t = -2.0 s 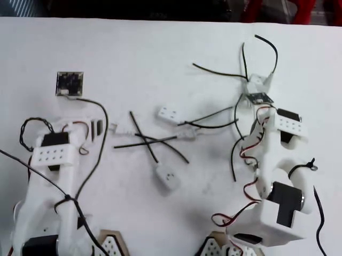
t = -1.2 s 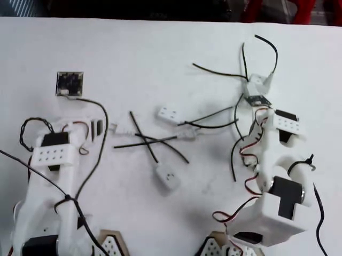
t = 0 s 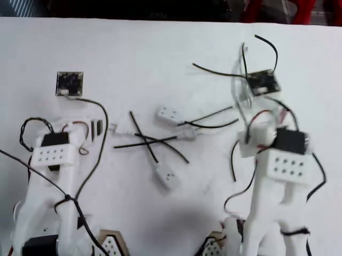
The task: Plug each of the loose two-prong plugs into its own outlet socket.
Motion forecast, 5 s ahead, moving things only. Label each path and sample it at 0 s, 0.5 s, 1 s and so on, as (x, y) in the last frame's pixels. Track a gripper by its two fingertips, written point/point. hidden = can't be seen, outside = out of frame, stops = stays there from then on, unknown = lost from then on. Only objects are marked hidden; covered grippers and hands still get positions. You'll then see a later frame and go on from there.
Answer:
white two-prong plug with black cord: (249, 133) (199, 124) (161, 135) (156, 137) (158, 137) (161, 130) (164, 132) (171, 132) (201, 116) (220, 108) (231, 104)
left gripper: (92, 123)/(100, 122) (92, 123)/(101, 122) (106, 118)/(115, 118) (123, 121)/(132, 122) (142, 125)/(150, 128) (149, 125)/(159, 129) (133, 115)/(144, 116) (138, 117)/(150, 119) (136, 112)/(149, 115) (145, 112)/(153, 122) (159, 114)/(160, 131)
right gripper: (246, 135)/(255, 134) (195, 125)/(204, 122) (155, 138)/(167, 132) (149, 142)/(162, 136) (151, 143)/(164, 138) (153, 143)/(165, 138) (155, 142)/(170, 137) (161, 141)/(177, 136) (192, 115)/(207, 117) (212, 103)/(225, 109) (223, 98)/(235, 107)

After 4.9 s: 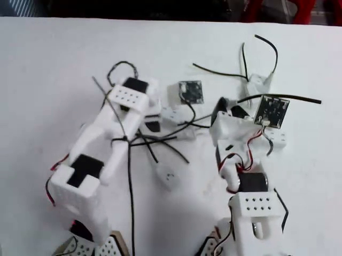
white two-prong plug with black cord: (231, 104) (232, 104) (231, 103) (230, 103) (230, 103) (229, 104) (207, 108) (184, 112) (174, 112) (172, 109) (172, 108)
white outlet socket with black cord: (170, 116) (170, 116) (170, 116) (171, 116) (171, 121) (171, 127) hidden hidden hidden hidden hidden
left gripper: (157, 114)/(158, 131) (168, 113)/(168, 130) (170, 112)/(170, 130) (171, 110)/(174, 125) (171, 111)/(177, 128) (169, 114)/(177, 134) (142, 115)/(156, 128) (115, 116)/(135, 122) (101, 127)/(122, 130) (96, 142)/(116, 146) (96, 142)/(116, 146)
right gripper: (223, 98)/(235, 107) (224, 98)/(236, 107) (223, 98)/(235, 106) (222, 97)/(235, 106) (222, 97)/(235, 106) (221, 98)/(233, 106) (199, 104)/(211, 110) (177, 111)/(188, 114) (166, 115)/(178, 115) stops

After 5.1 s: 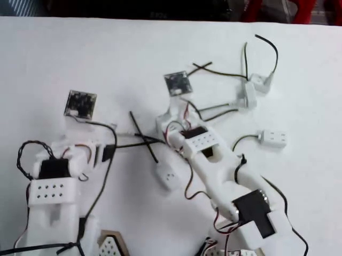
white two-prong plug with black cord: (172, 108) (167, 109) (163, 110) (162, 115) (157, 122) (149, 131) (150, 133) (161, 124) (168, 116) stops
left gripper: (96, 142)/(116, 146) (96, 142)/(116, 146) (97, 142)/(116, 145) (96, 141)/(116, 144) (96, 126)/(120, 129) (95, 103)/(128, 105) (118, 109)/(148, 129) (107, 120)/(139, 129) (103, 124)/(136, 129) stops
right gripper: (165, 115)/(176, 113) (160, 116)/(172, 112) (157, 118)/(169, 112) (158, 119)/(170, 115) (152, 125)/(164, 121) (142, 133)/(154, 130) (141, 136)/(154, 132) (152, 127)/(165, 124) (160, 120)/(172, 117) stops

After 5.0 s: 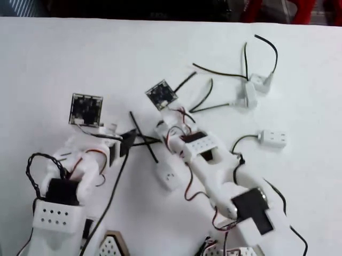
white two-prong plug with black cord: (166, 116) (170, 106) (173, 103) (173, 103) (173, 97) (181, 75) hidden hidden hidden hidden hidden
white outlet socket with black cord: hidden hidden hidden hidden hidden (182, 87) (187, 92) hidden hidden (190, 107) (192, 100)
left gripper: (103, 124)/(136, 130) (103, 124)/(136, 130) (103, 125)/(137, 131) (104, 125)/(137, 131) (104, 125)/(137, 131) (104, 125)/(137, 131) (103, 125)/(136, 131) (98, 125)/(131, 129) (94, 125)/(128, 128) stops
right gripper: (160, 122)/(172, 118) (163, 116)/(175, 112) (166, 113)/(178, 108) (166, 112)/(177, 107) (166, 103)/(178, 99) (174, 74)/(187, 74) (183, 92)/(195, 89) (179, 115)/(193, 109) (175, 133)/(191, 125) (183, 120)/(198, 115) (188, 111)/(203, 107)

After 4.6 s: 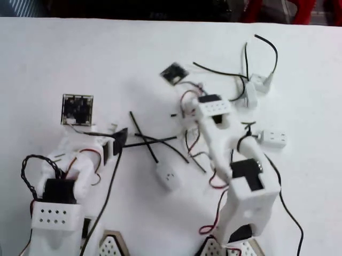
white outlet socket with black cord: (190, 107) (193, 99) (195, 93) stops
white two-prong plug with black cord: (186, 134) (191, 132) (192, 131) (183, 130) (174, 129) (169, 126) (166, 126) stops
white two-prong plug with black cord: (239, 102) (241, 98) stops
white outlet socket with black cord: (258, 83) (262, 81) stops
right gripper: (185, 117)/(200, 113) (189, 110)/(204, 106) (180, 118)/(196, 113) (168, 129)/(182, 122) (166, 125)/(178, 119) (162, 121)/(173, 116) (160, 124)/(171, 119) stops

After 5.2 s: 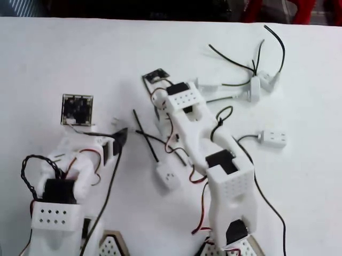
white two-prong plug with black cord: (164, 126) (164, 122) (165, 117) (167, 114) (169, 115) (156, 126) (157, 137) (171, 133) (205, 106) (218, 101) (229, 98)
left gripper: (94, 125)/(128, 128) (94, 125)/(128, 128) (94, 125)/(128, 128) (94, 125)/(128, 127) (93, 120)/(127, 122) (97, 108)/(131, 110) (120, 108)/(154, 119) (126, 116)/(158, 130) (127, 139)/(154, 151) (144, 147)/(167, 163) (163, 153)/(181, 174)
right gripper: (159, 126)/(169, 121) (159, 122)/(170, 117) (160, 117)/(170, 113) (161, 115)/(172, 110) (164, 119)/(175, 113) (151, 129)/(163, 124) (150, 139)/(163, 133) (164, 131)/(177, 128) (197, 100)/(211, 102) (210, 95)/(224, 98) (222, 92)/(235, 96)

